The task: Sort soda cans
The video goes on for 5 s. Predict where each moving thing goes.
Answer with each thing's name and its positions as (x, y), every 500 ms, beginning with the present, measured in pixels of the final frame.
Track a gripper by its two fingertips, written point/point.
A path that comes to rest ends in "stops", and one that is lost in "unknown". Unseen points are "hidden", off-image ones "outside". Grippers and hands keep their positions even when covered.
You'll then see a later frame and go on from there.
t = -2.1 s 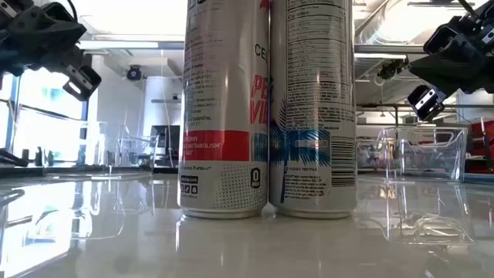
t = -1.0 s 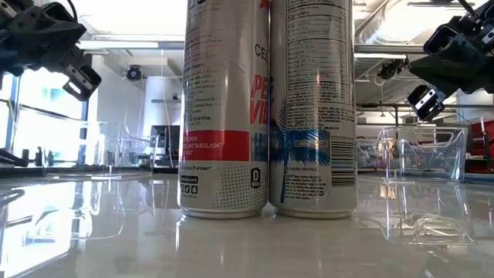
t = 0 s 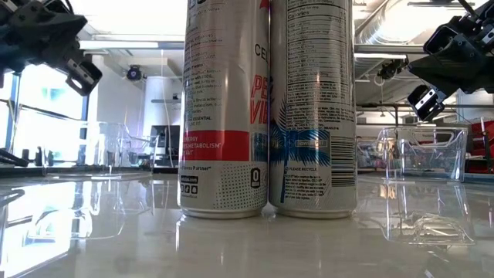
robot's left gripper: (85, 20)/(85, 20) (95, 15)/(94, 15) outside (113, 28)/(113, 28) (125, 33)/(125, 33) (128, 37)/(128, 37) (128, 39)/(128, 39) (128, 43)/(128, 43) (128, 44)/(128, 44) stops
robot's right gripper: (409, 69)/(409, 69) (409, 69)/(409, 69) (409, 69)/(409, 69) (401, 59)/(401, 59) outside outside outside outside outside outside outside

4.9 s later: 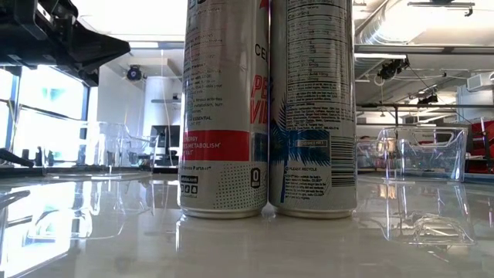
white can with yellow band: hidden hidden hidden (427, 46) hidden (359, 79) (343, 60) (347, 26) (356, 36) (369, 74) (381, 113)
robot's right gripper: outside outside outside (428, 3)/(443, 19) (351, 21)/(365, 28) (359, 64)/(374, 66) (346, 39)/(357, 50) (343, 10)/(350, 29) (376, 25)/(388, 37) (387, 59)/(402, 63) (377, 94)/(388, 96)

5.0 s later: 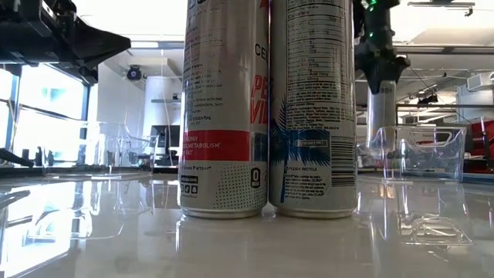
white can with yellow band: (381, 113) (382, 116) (391, 115) (410, 124) (405, 131) (408, 141) stops
robot's right gripper: (377, 94)/(388, 96) (382, 95)/(388, 97) (392, 84)/(384, 85) (429, 103)/(412, 107) (414, 105)/(399, 109) (415, 116)/(400, 119) (413, 116)/(399, 120) (412, 110)/(395, 115) (374, 71)/(371, 76) (327, 62)/(320, 75) (309, 90)/(311, 96)

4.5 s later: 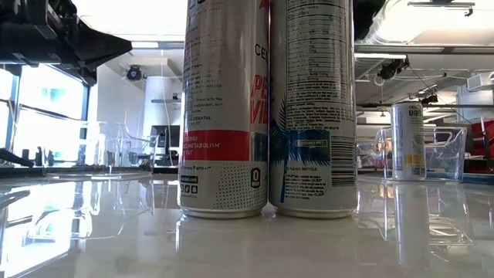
beige can with red script: hidden hidden hidden hidden hidden hidden hidden (355, 68) (387, 86) (428, 108) (440, 129)
robot's right gripper: (327, 62)/(320, 75) (309, 90)/(311, 96) (311, 65)/(314, 76) (307, 76)/(307, 88) (305, 84)/(306, 95) (305, 90)/(306, 99) (303, 107)/(304, 113) (336, 50)/(345, 49) (374, 67)/(387, 61) (408, 93)/(425, 90) (420, 114)/(440, 113)

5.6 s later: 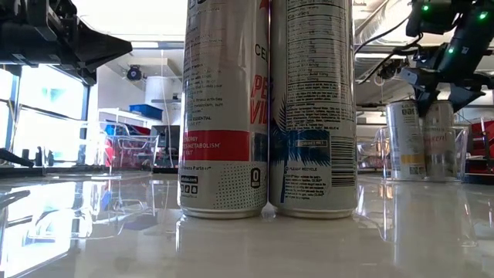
robot's right gripper: (418, 116)/(443, 117) (419, 90)/(444, 92) (370, 44)/(383, 57) (312, 31)/(310, 48) (292, 57)/(293, 72) (294, 61)/(292, 83) (288, 33)/(281, 62) (273, 48)/(273, 65) (264, 71)/(266, 84) (266, 76)/(271, 85) (264, 61)/(268, 74)

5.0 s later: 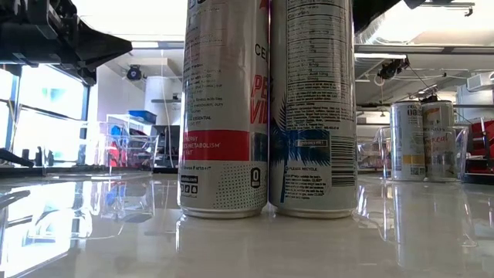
robot's right gripper: (264, 61)/(268, 74) (262, 67)/(270, 79) (261, 69)/(268, 80) (260, 64)/(267, 80) (255, 60)/(259, 79) (255, 56)/(257, 75) (254, 54)/(256, 70) (259, 70)/(263, 84) (259, 82)/(261, 94) (268, 54)/(270, 68) (345, 24)/(351, 41)

